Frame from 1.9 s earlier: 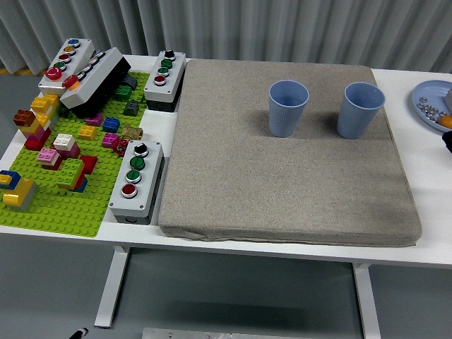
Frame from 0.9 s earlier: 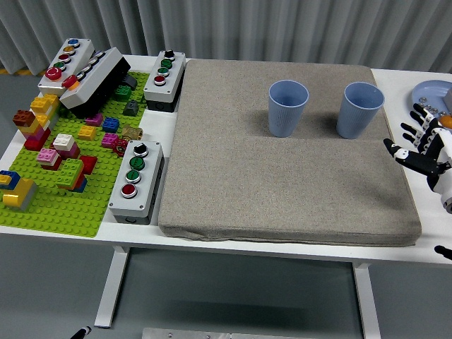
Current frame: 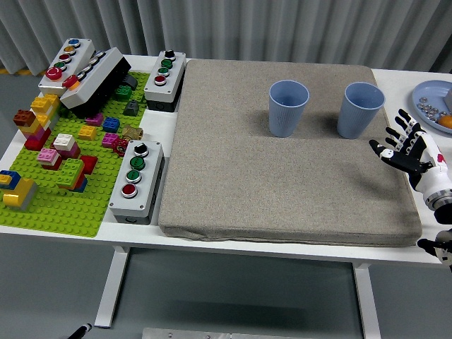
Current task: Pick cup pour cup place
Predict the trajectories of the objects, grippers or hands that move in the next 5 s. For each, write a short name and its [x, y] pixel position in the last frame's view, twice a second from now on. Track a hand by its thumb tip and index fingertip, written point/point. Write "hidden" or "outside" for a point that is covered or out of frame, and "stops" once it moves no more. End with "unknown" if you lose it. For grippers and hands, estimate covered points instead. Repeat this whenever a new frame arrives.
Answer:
right robot hand: [371, 142]/[400, 111] [367, 138]/[395, 107] [362, 138]/[390, 107] [364, 133]/[392, 103] [363, 126]/[392, 98] [359, 118]/[388, 91] [355, 118]/[384, 91] [353, 122]/[382, 95] [354, 118]/[382, 91] [350, 116]/[377, 91] [347, 116]/[373, 90]
left robot hand: [89, 326]/[90, 338] [90, 324]/[91, 338] [90, 323]/[93, 338] [90, 322]/[93, 338] [90, 320]/[93, 336] [91, 318]/[94, 334] [92, 317]/[94, 333] [92, 316]/[95, 332] [94, 313]/[96, 328] stops

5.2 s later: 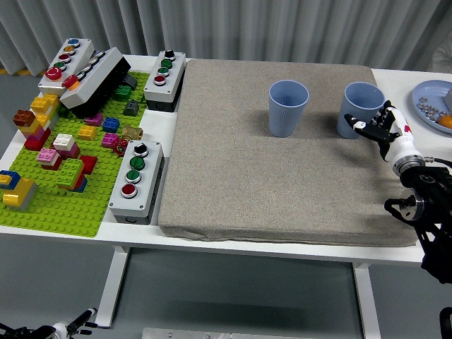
smooth blue plastic cup: [359, 109] [357, 108] [357, 109] [359, 109] [359, 109] [356, 109] [355, 109] [347, 94] [350, 80] [340, 74] [332, 70]
right robot hand: [346, 116]/[371, 90] [344, 109]/[371, 83] [345, 109]/[371, 83] [345, 113]/[370, 87] [345, 114]/[369, 90] [343, 117]/[367, 93] [341, 117]/[365, 92] [335, 111]/[355, 78] [339, 98]/[358, 64] [330, 93]/[347, 57] [322, 91]/[336, 53]

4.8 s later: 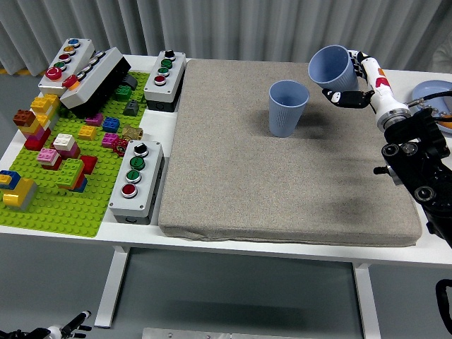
smooth blue plastic cup: [334, 71] [329, 69] [323, 70] [324, 69] [323, 67] [323, 69] [322, 67] [323, 68] [324, 69] stops
right robot hand: [324, 91]/[339, 54] [320, 92]/[331, 52] [315, 93]/[324, 50] [316, 91]/[323, 48] [316, 90]/[321, 45] [317, 91]/[321, 47] [316, 90]/[319, 45] [317, 90]/[319, 46] [319, 91]/[319, 46] stops

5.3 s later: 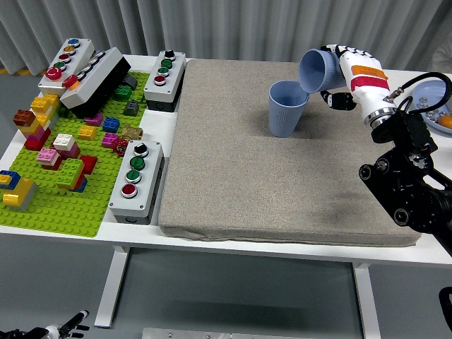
smooth blue plastic cup: [327, 71] [326, 72] [325, 73] [322, 74] [321, 76] [321, 77] [322, 72] [337, 79] [354, 88] [353, 109] [354, 109]
right robot hand: [322, 92]/[321, 48] [322, 93]/[319, 49] [321, 93]/[316, 50] [320, 93]/[313, 51] [319, 95]/[311, 54] [319, 97]/[311, 55] [319, 93]/[315, 50] [328, 94]/[337, 58] [339, 97]/[363, 69] [338, 119]/[362, 95] [339, 116]/[364, 93]

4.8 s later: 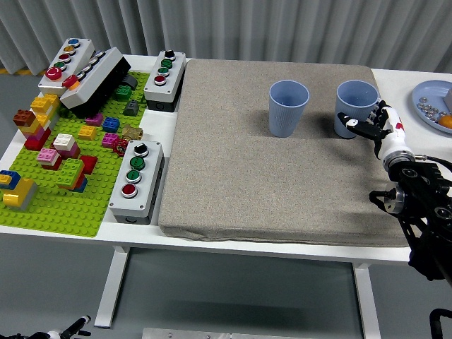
smooth blue plastic cup: [355, 108] [354, 110] [345, 110] stops
right robot hand: [340, 115]/[364, 93] [339, 117]/[363, 95] [331, 118]/[354, 94] [331, 119]/[355, 93] [338, 121]/[364, 90] [348, 136]/[371, 102] [371, 108]/[392, 73] [439, 45]/[437, 13] [451, 43]/[444, 1] [451, 45]/[441, 1] [447, 46]/[436, 2]

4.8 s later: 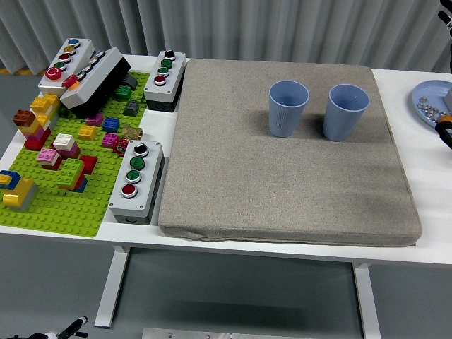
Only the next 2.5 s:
right robot hand: [451, 45]/[441, 1] [441, 47]/[428, 3] [438, 48]/[425, 4] [436, 49]/[423, 5] [440, 48]/[427, 4] [441, 48]/[429, 4]

